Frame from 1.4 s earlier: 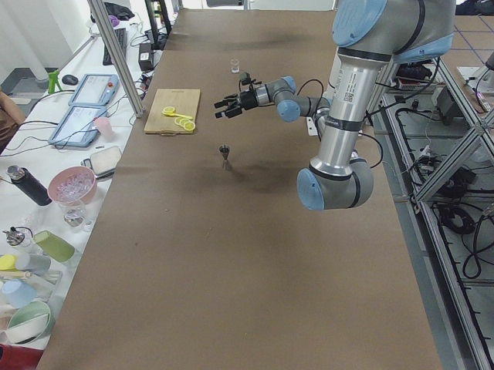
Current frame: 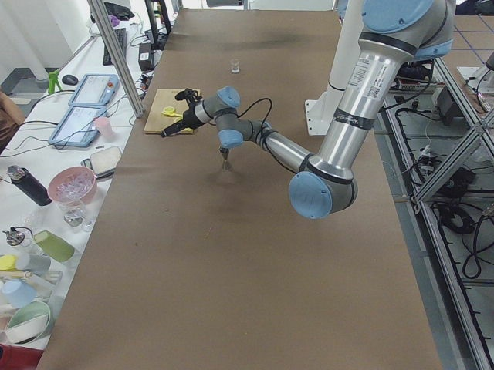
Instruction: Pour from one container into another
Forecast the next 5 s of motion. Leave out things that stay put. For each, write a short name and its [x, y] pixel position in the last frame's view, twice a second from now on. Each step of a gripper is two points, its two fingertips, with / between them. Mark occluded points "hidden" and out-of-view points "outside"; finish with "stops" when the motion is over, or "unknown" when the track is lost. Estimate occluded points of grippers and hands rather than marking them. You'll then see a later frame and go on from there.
robot's left gripper: [151, 147]/[167, 143] [142, 183]/[161, 172] [159, 210]/[177, 194] [204, 265]/[216, 242] [217, 264]/[225, 239] [218, 261]/[223, 234] [224, 255]/[227, 228] [236, 267]/[237, 240] [242, 274]/[241, 246] stops

